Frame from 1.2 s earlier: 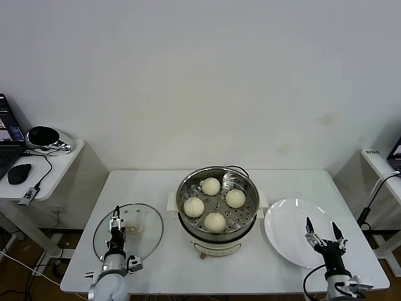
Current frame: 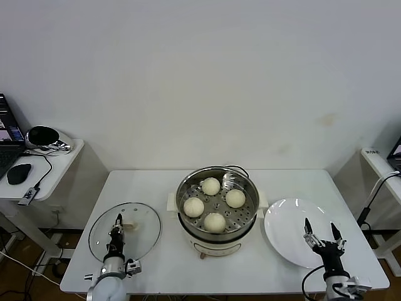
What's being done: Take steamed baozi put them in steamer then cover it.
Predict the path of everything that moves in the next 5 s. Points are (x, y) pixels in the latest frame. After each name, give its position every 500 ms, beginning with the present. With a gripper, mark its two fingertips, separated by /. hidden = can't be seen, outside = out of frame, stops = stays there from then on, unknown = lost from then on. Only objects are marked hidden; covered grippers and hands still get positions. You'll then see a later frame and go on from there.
glass lid with cream handle: (125, 233) (115, 222) (106, 211) (140, 201) (184, 190) (212, 187) (217, 195) (218, 199) stops
robot's left gripper: (123, 213)/(123, 214) (114, 210)/(115, 211) (92, 192)/(93, 194) (108, 176)/(110, 177) (163, 160)/(164, 162) (209, 164)/(209, 165) (219, 171)/(219, 172) (217, 174)/(217, 175) (216, 176)/(216, 177) (215, 177)/(215, 178) (218, 176)/(218, 185)
robot's right gripper: (334, 226)/(310, 220) (333, 222)/(310, 216) (338, 224)/(314, 217) (340, 230)/(315, 223) (339, 232)/(315, 225) (340, 233)/(316, 225) (338, 233)/(314, 225) stops

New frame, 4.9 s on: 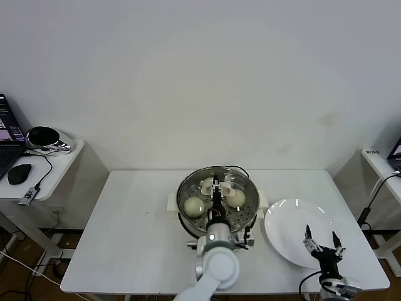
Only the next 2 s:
robot's left gripper: (217, 177)/(218, 183) (218, 174)/(220, 192) (175, 172)/(190, 190) (139, 216)/(164, 225) (128, 238)/(155, 243)
robot's right gripper: (335, 234)/(311, 227) (336, 234)/(312, 227) (324, 236)/(299, 232) (304, 242)/(279, 242) (305, 249)/(279, 251)

